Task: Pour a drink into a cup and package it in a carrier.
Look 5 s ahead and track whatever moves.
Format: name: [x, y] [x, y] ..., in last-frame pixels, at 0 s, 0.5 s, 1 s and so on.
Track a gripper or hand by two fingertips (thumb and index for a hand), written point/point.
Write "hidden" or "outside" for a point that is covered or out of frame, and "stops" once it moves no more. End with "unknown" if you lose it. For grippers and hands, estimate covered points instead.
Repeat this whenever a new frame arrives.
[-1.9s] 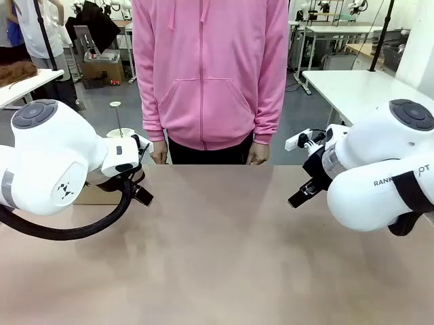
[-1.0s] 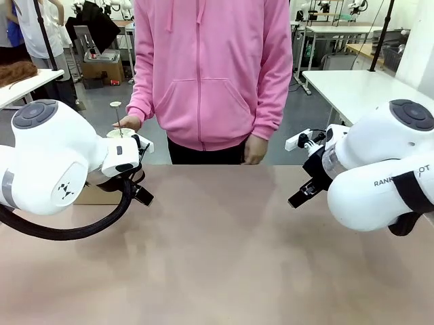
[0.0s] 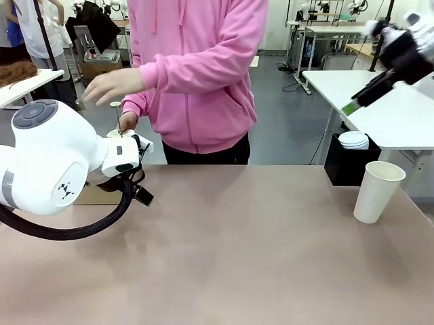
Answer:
glass French press: [125, 157] [125, 157] [125, 157] [125, 157] [125, 157] [125, 157] [125, 157] [127, 154] [137, 141] [147, 128] [156, 108]
hand on the left: [120, 131]/[126, 136] [120, 131]/[126, 136] [121, 131]/[126, 136] [121, 131]/[126, 136] [121, 132]/[126, 136] [122, 133]/[127, 137] [122, 133]/[127, 137] [124, 130]/[128, 135] [135, 117]/[135, 123] [145, 104]/[142, 110] [153, 84]/[146, 91]
hand on the right: [97, 99]/[83, 99] [91, 110]/[76, 111] [93, 107]/[78, 109] [100, 104]/[80, 115] [100, 108]/[84, 120] [103, 116]/[90, 127] [103, 119]/[92, 130] [105, 116]/[94, 127] [119, 105]/[109, 115] [133, 94]/[123, 102] [145, 75]/[136, 80]
robot's right gripper: [357, 100]/[348, 110] [378, 116]/[378, 126] [376, 113]/[377, 123] [411, 118]/[420, 129] outside [422, 166]/[432, 179] [406, 179]/[413, 193] [399, 181]/[404, 195] [387, 184]/[391, 198] [379, 183]/[384, 197] [366, 186]/[371, 200]

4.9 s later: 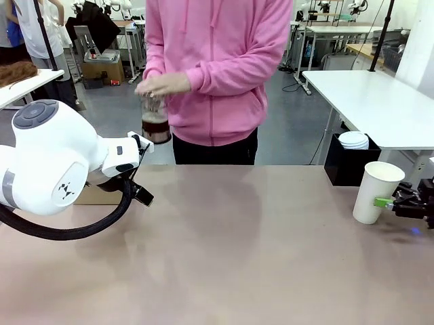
glass French press: [155, 117] [158, 73] [143, 88] [150, 88] [169, 87] [187, 91] [204, 96] [229, 108] [248, 120] [252, 124] [255, 121]
white paper cup: [376, 193] [375, 194] [375, 192] [333, 160] [301, 138] [283, 141] [278, 147] stops
hand on the left: [153, 93]/[147, 100] [151, 45]/[142, 54] [134, 59]/[127, 70] [141, 58]/[133, 70] [162, 57]/[154, 71] [181, 58]/[175, 75] [195, 67]/[192, 83] [221, 83]/[218, 95] [246, 95]/[243, 104] [260, 97]/[257, 105] [269, 91]/[266, 102]
hand on the right: [144, 85]/[135, 92] [149, 35]/[138, 32] [135, 49]/[124, 49] [145, 49]/[134, 49] [172, 51]/[159, 50] [196, 56]/[184, 54] [213, 62]/[204, 59] [232, 71]/[236, 73] [248, 80]/[264, 90] [257, 86]/[276, 100] [264, 89]/[282, 102]
robot's right gripper: [368, 186]/[374, 199] [363, 188]/[367, 199] [363, 185]/[367, 196] [334, 152]/[328, 158] [282, 130]/[269, 133] [286, 138]/[272, 142] [277, 144]/[263, 149] stops

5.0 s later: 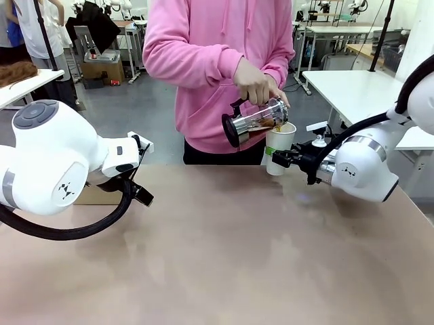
glass French press: [255, 121] [259, 118] [263, 115] [263, 115] [255, 122] [226, 124] [163, 136] [121, 151] [114, 156] stops
hand on the left: [269, 91]/[266, 102] [276, 87]/[272, 98] [283, 83]/[278, 95] [282, 85]/[277, 96] [260, 96]/[256, 106] [218, 100]/[215, 111] [160, 112]/[159, 122] [128, 126]/[128, 134] [133, 140]/[132, 146] [151, 156]/[147, 160] [171, 160]/[166, 164]
hand on the right: [264, 89]/[282, 102] [267, 90]/[284, 101] [269, 91]/[285, 100] [267, 91]/[284, 99] [254, 87]/[273, 96] [218, 82]/[231, 93] [159, 96]/[155, 105] [122, 114]/[109, 121] [150, 118]/[139, 128] [209, 117]/[202, 130] [264, 121]/[264, 132]

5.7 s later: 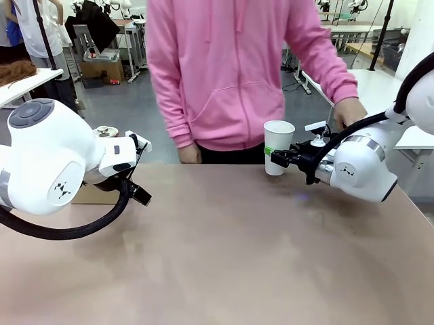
glass French press: [114, 156] [114, 156] [114, 156] [114, 156] [114, 156] [114, 156] [114, 156] [114, 156] [114, 155] [115, 155] [161, 146]
white paper cup: [277, 148] [277, 148] [277, 148] [277, 148] [277, 148] [277, 148] [277, 149] [279, 146] [282, 140] [285, 134] [307, 107]
white plastic lid: hidden hidden [313, 103] [281, 125] [280, 127] [280, 127] [280, 127] [282, 124] [286, 117] [290, 109] [313, 77]
hand on the left: [200, 161]/[195, 166] [231, 146]/[230, 158] [256, 133]/[257, 162] [263, 135]/[269, 173] [260, 136]/[266, 169] [251, 138]/[256, 165] [243, 140]/[245, 160] [221, 139]/[222, 154] [177, 135]/[181, 146] [134, 130]/[140, 138] [160, 120]/[162, 129]
hand on the right: [340, 129]/[350, 135] [339, 109]/[347, 122] [308, 94]/[314, 112] [272, 118]/[277, 131] [268, 121]/[278, 133] [280, 115]/[291, 128] [293, 109]/[304, 123] [296, 109]/[306, 125] [287, 120]/[292, 136] [277, 131]/[278, 148] [272, 133]/[272, 144]
robot's right gripper: [278, 144]/[265, 149] [278, 144]/[265, 149] [278, 144]/[265, 149] [278, 145]/[265, 149] [278, 145]/[265, 149] [278, 146]/[265, 151] [278, 145]/[265, 150] [278, 145]/[265, 149] [278, 145]/[265, 149] [279, 142]/[266, 146] [314, 95]/[299, 97]

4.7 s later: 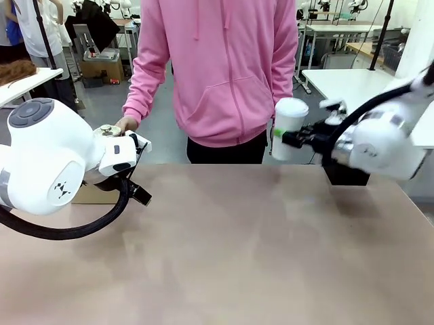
glass French press: [115, 154] [205, 138] [307, 115] hidden hidden hidden hidden hidden hidden hidden hidden
white paper cup: [287, 131] [322, 90] [326, 82] stops
white plastic lid: [292, 106] [329, 55] [333, 44] stops
hand on the left: [117, 129]/[123, 135] [201, 112]/[199, 125] [288, 103]/[288, 114] outside outside outside outside outside outside outside outside
hand on the right: [273, 135]/[272, 153] [270, 129]/[272, 136] outside outside outside outside outside outside outside outside outside
robot's left gripper: [148, 204]/[126, 189] [149, 204]/[126, 189] [149, 204]/[126, 189] [149, 204]/[126, 189] [149, 204]/[126, 189] [143, 190]/[119, 176] [123, 136]/[91, 126] [103, 115]/[70, 110] [102, 123]/[69, 120] [102, 128]/[69, 126] [97, 139]/[76, 138]
robot's right gripper: [288, 127]/[275, 131] [324, 82]/[309, 85] stops

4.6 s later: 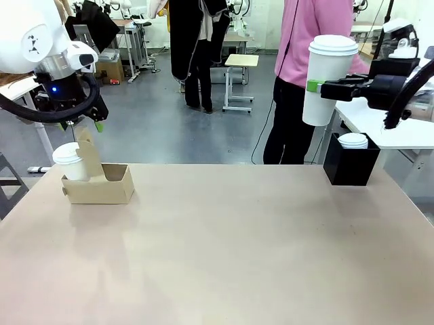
brown cardboard cup carrier: [97, 177] [97, 177] [97, 177] [97, 177] [97, 177] [108, 176] [127, 174] [146, 172] [175, 194] [199, 217] [203, 222]
white lidded paper cup: [75, 170] [75, 170] [75, 170] [75, 170] [75, 170] [86, 168] [104, 165] [122, 162] [152, 183] [179, 207] [183, 212]
hand on the left: outside outside outside outside [246, 105]/[243, 108] [241, 104]/[238, 107] [233, 103]/[230, 105] [225, 101]/[222, 104] [211, 107]/[208, 110] outside [185, 118]/[182, 121]
hand on the right: outside outside outside outside [297, 100]/[298, 103] [293, 101]/[295, 104] [287, 104]/[289, 107] [281, 106]/[283, 109] [272, 109]/[274, 112] [248, 110]/[249, 113] [248, 114]/[250, 117]
robot's left gripper: [102, 131]/[69, 129] [95, 139]/[77, 138] [94, 140]/[80, 139] [88, 141]/[86, 141] [91, 140]/[87, 140] [88, 139]/[87, 139] [88, 131]/[88, 131] [118, 112]/[118, 112] [168, 141]/[168, 141] [198, 171]/[198, 171] [209, 179]/[209, 179]

